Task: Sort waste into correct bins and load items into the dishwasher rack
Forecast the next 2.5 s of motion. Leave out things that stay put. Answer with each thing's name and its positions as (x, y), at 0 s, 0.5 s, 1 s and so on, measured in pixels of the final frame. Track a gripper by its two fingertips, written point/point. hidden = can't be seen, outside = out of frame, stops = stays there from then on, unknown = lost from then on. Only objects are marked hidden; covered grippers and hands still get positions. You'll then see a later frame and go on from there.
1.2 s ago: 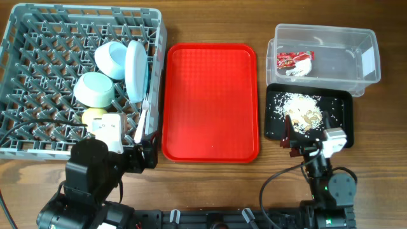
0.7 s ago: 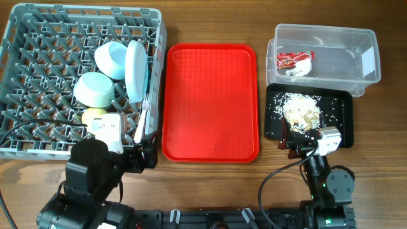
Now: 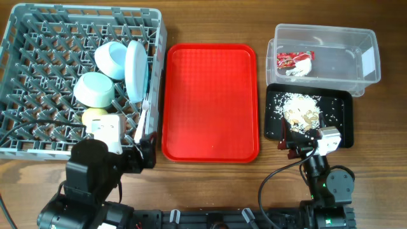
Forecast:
robot's left gripper: (118, 132)/(153, 133) (108, 126)/(139, 122) (107, 119)/(139, 118) stops

